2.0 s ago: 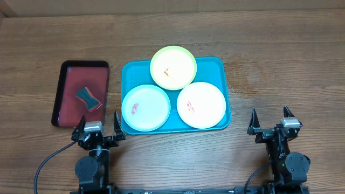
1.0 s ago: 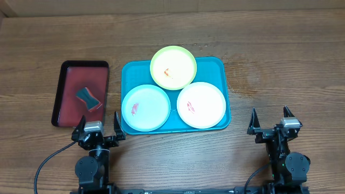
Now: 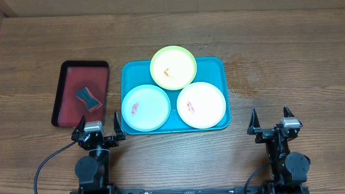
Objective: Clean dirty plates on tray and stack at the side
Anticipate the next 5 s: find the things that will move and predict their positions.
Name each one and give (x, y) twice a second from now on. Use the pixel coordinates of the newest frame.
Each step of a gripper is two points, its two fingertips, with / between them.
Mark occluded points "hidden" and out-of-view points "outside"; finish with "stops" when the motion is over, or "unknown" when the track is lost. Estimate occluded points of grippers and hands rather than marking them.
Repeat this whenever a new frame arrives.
robot's left gripper: (85, 116)/(115, 113) (85, 116)/(115, 113) (85, 116)/(115, 113) (85, 116)/(115, 113) (85, 116)/(115, 113) (85, 116)/(115, 113) (85, 116)/(115, 113) (85, 116)/(114, 112) (83, 106)/(115, 106) (88, 78)/(119, 81) (65, 79)/(90, 66)
robot's right gripper: (254, 109)/(284, 107) (254, 109)/(284, 107) (254, 109)/(284, 107) (254, 109)/(284, 107) (255, 108)/(285, 107) (256, 108)/(286, 107) (256, 109)/(291, 100) (244, 114)/(275, 100) (250, 111)/(283, 97) (239, 70)/(265, 62) (205, 68)/(223, 64)

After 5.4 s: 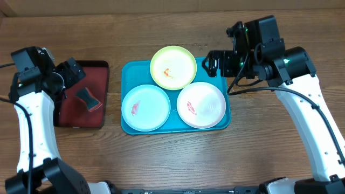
robot's left gripper: (60, 85)/(81, 69) (74, 101)/(90, 87) (79, 100)/(94, 89) (78, 105)/(95, 94) (88, 102)/(90, 101) (83, 113)/(103, 98) (87, 109)/(101, 99) (81, 98)/(90, 92) (75, 109)/(96, 96) (92, 106)/(92, 106) (77, 110)/(98, 96)
robot's right gripper: (202, 64)/(228, 64) (203, 55)/(229, 60) (211, 52)/(238, 60) (212, 55)/(239, 63) (211, 54)/(238, 62) stops

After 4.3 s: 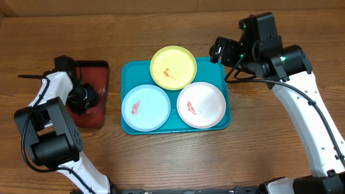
green and red sponge: (87, 102) (87, 103) (87, 103) (87, 105) (82, 99) (78, 92) (86, 96) (100, 99) (114, 100) (125, 102) (137, 109)
robot's left gripper: (89, 109)/(95, 104) (84, 110)/(94, 103) (80, 108)/(96, 97) (89, 106)/(89, 106) (74, 83)/(74, 83) (84, 101)/(84, 101) (81, 78)/(81, 78) (114, 96)/(114, 96) (115, 97)/(115, 97) (130, 99)/(130, 99) (141, 104)/(141, 104)
robot's right gripper: (211, 52)/(237, 60) (211, 52)/(237, 60) (211, 52)/(238, 60) (211, 53)/(238, 61) (211, 53)/(238, 61) (207, 57)/(233, 63) (169, 81)/(186, 79) (161, 99)/(175, 96) (164, 100)/(173, 98) stops

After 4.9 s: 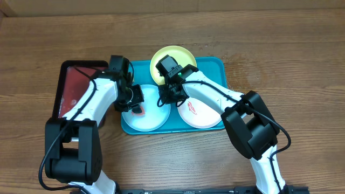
green and red sponge: (137, 108) (136, 109) (135, 110) (134, 111) (133, 109) (133, 109) (134, 110) (144, 108) (142, 112) (133, 113) (141, 110)
robot's left gripper: (139, 105)/(139, 105) (147, 106)/(147, 106) (139, 110)/(139, 110) (128, 105)/(138, 104) (131, 102)/(139, 101) (133, 105)/(137, 104) (136, 105)/(136, 105) (148, 102)/(148, 102) (143, 110)/(144, 109) (126, 108)/(127, 108) (146, 98)/(146, 98)

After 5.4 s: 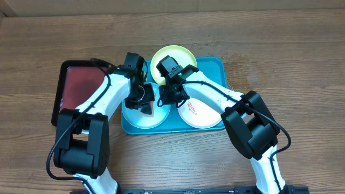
green and red sponge: (147, 108) (137, 100) (143, 100) (146, 101) (140, 99) (144, 113) (125, 93) (107, 94) (89, 95) (82, 92) (84, 97)
light blue plate: (146, 106) (146, 106) (146, 106) (146, 106) (146, 106) (146, 106) (146, 106) (150, 97) (155, 89) (150, 82) (155, 79)
robot's left gripper: (148, 104)/(148, 104) (130, 103)/(130, 103) (147, 93)/(147, 93) (136, 105)/(136, 105) (140, 95)/(140, 95) (141, 111)/(141, 111) (118, 89)/(118, 89) (95, 81)/(95, 81) (78, 89)/(79, 89) (78, 87)/(78, 87) (78, 93)/(78, 92)
robot's right gripper: (168, 100)/(169, 100) (168, 100)/(169, 100) (168, 100)/(169, 100) (168, 100)/(169, 100) (168, 100)/(169, 100) (168, 100)/(169, 100) (168, 100)/(169, 100) (169, 88)/(169, 88) (177, 69)/(177, 69) (163, 70)/(163, 70) (165, 65)/(165, 65)

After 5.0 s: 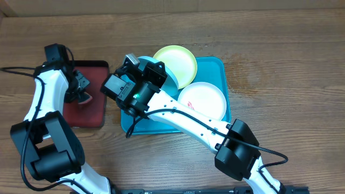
light blue plate: (155, 79) (150, 84) (234, 43) (257, 59) (254, 66) stops
yellow plate: (174, 67) (174, 67) (174, 67) (174, 67) (174, 67) (174, 67) (174, 67) (174, 67) (172, 68) (162, 76) (154, 82)
robot's left gripper: (78, 93)/(78, 92) (76, 95)/(76, 94) (78, 94)/(79, 94) (79, 94)/(79, 93) (84, 90)/(84, 90) (87, 94)/(87, 94) (77, 86)/(77, 86) stops
robot's right gripper: (165, 65)/(165, 65) (171, 64)/(171, 64) (265, 49)/(265, 49) (277, 72)/(277, 73) (256, 68)/(275, 78) (227, 51)/(251, 56) (201, 49)/(225, 50) (185, 63)/(202, 61) (190, 66)/(194, 65) (171, 85)/(181, 82) (167, 70)/(183, 63)

